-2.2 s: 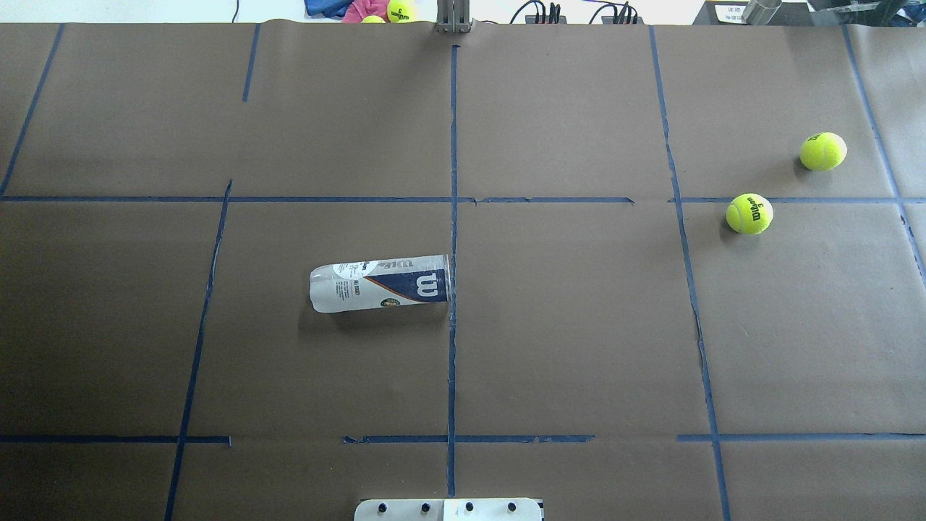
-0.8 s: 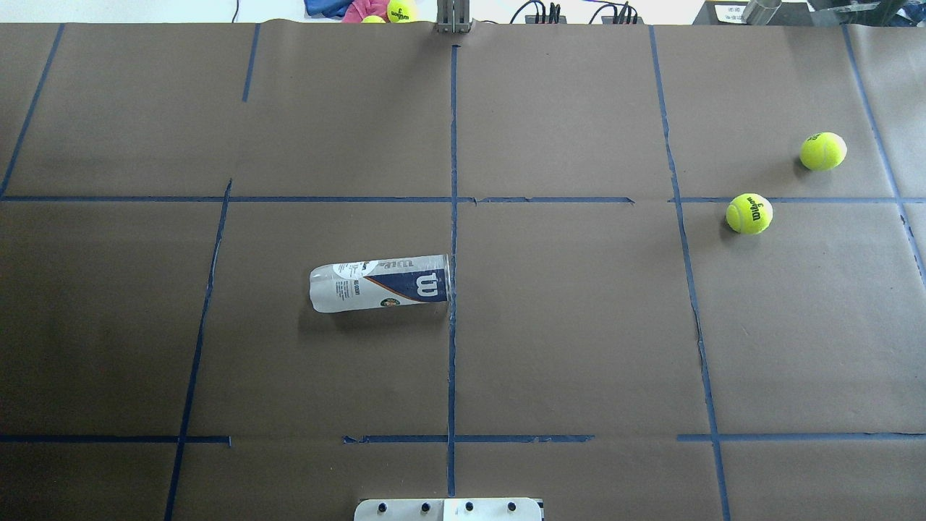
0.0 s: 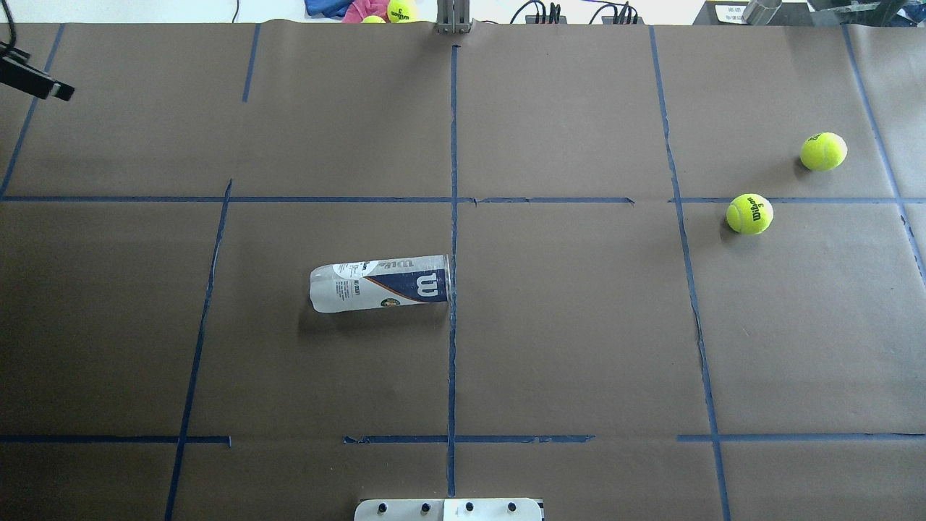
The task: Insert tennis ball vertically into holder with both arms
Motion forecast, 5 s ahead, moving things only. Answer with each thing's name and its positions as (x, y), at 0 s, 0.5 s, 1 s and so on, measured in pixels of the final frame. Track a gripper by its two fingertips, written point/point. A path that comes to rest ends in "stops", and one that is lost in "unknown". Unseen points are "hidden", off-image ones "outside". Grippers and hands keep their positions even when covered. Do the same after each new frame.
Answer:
robot's left gripper: (77, 52)/(113, 87) (242, 80)/(268, 124) (354, 147)/(378, 198) (421, 195)/(438, 254) (434, 227)/(440, 288) (432, 242)/(436, 300) (430, 246)/(435, 301) (426, 252)/(429, 305) (424, 255)/(428, 307) (423, 261)/(427, 305) (440, 247)/(444, 291)

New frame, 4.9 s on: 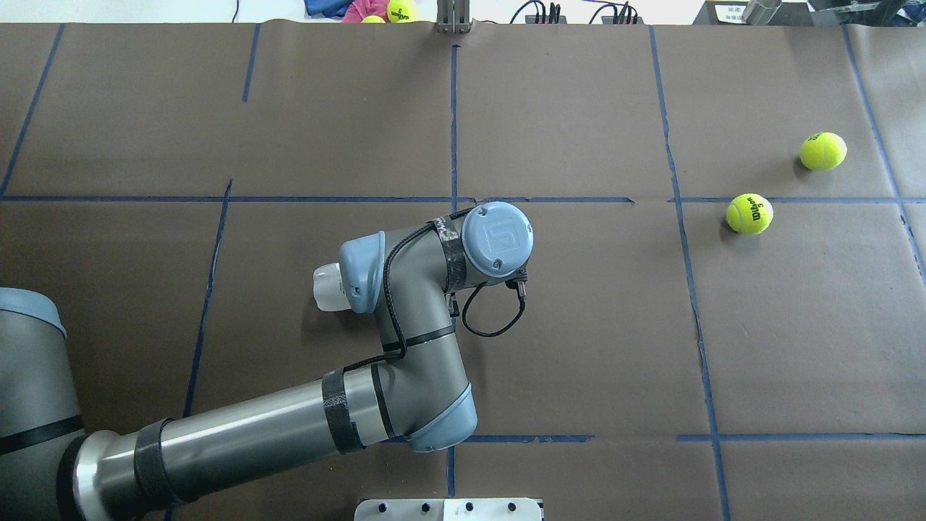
clear Wilson tennis ball can: (385, 284) (423, 232) (481, 201) (475, 198) (449, 205) (442, 214) (446, 224) stops
robot's left gripper: (435, 252)/(439, 295) (475, 200)/(485, 248) (513, 158)/(535, 205) (496, 157)/(517, 204) (463, 169)/(480, 212) (453, 180)/(472, 220) (453, 187)/(475, 233) stops
robot's right gripper: outside outside outside outside outside outside outside outside (845, 169)/(894, 158) (755, 192)/(804, 178) (734, 218)/(781, 202)

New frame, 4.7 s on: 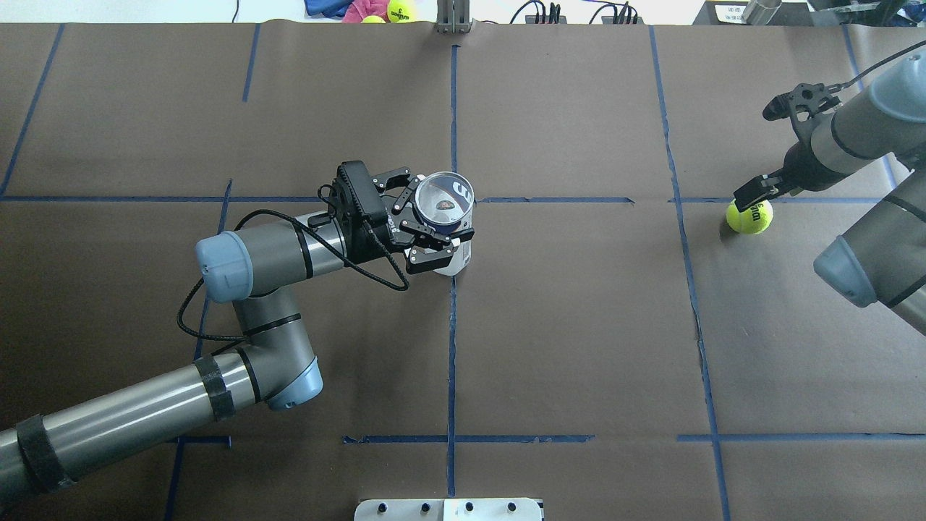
yellow tennis ball with logo: (750, 214) (750, 214) (750, 213) (736, 195) (694, 170) (597, 149) (528, 146) (443, 159) hidden hidden hidden
robot's right gripper: (741, 206)/(789, 191) (730, 223)/(775, 206) (722, 218)/(754, 206) (717, 204)/(747, 193) (669, 167)/(705, 161) (566, 146)/(609, 147) (466, 143)/(514, 149) (414, 153)/(461, 161) (425, 162)/(470, 169) (422, 164)/(478, 171) (418, 162)/(485, 169)

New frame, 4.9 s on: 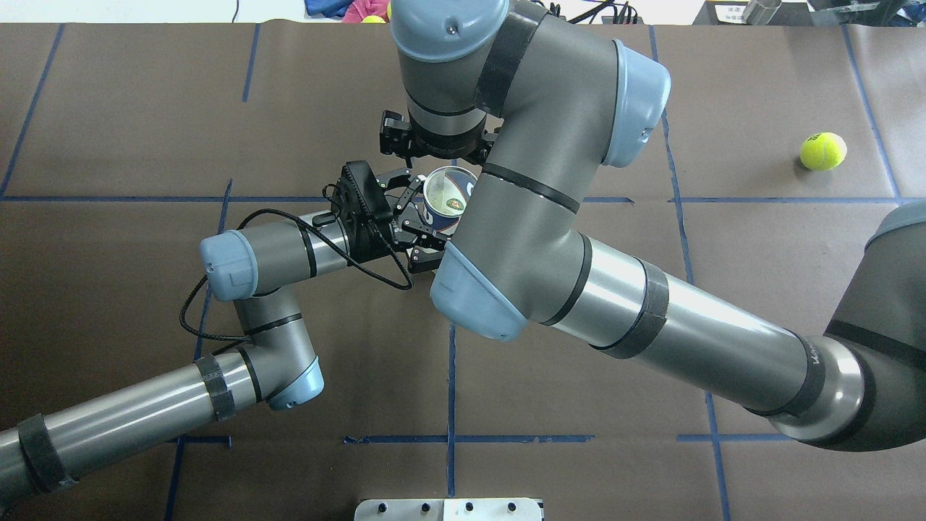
yellow tennis ball: (823, 151) hidden hidden hidden (823, 151) (823, 150) (823, 150) (823, 149) (822, 147) (801, 129) (720, 96)
robot's right gripper: (417, 162)/(483, 170) (475, 142)/(541, 142) (597, 109)/(657, 101) (714, 95)/(771, 77) (783, 93)/(833, 70) (810, 127)/(854, 104) (811, 156)/(853, 133) (803, 166)/(845, 142) (807, 158)/(837, 139) (775, 127)/(807, 112) (696, 103)/(735, 94)

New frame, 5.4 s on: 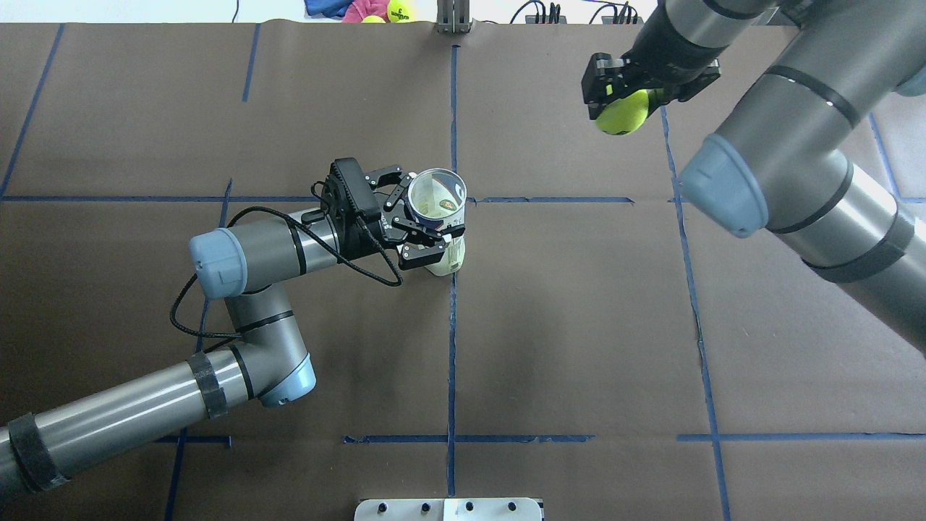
yellow tennis ball: (621, 109) (490, 150) (464, 183) (440, 217) (438, 220) stops
robot's left gripper: (443, 184)/(468, 232) (444, 185)/(468, 232) (444, 185)/(468, 233) (444, 185)/(468, 233) (443, 184)/(468, 232) (444, 164)/(471, 216) (434, 147)/(462, 202) (395, 87)/(429, 137) (307, 51)/(345, 94) (184, 50)/(228, 82) (30, 75)/(79, 97)
robot's right gripper: (592, 116)/(637, 115) (467, 152)/(516, 156) (425, 173)/(474, 178) (410, 176)/(479, 182) (417, 175)/(487, 178) (515, 140)/(580, 134) (622, 119)/(683, 102) (770, 107)/(825, 83) (910, 123)/outside outside outside

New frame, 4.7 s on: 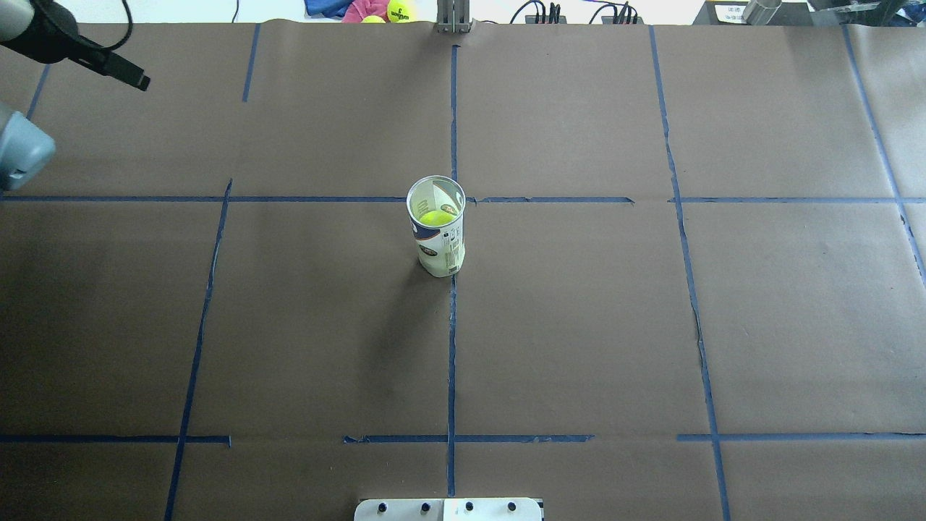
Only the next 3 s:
robot's left gripper: (108, 54)/(155, 79) outside/(4, 114) outside outside stops

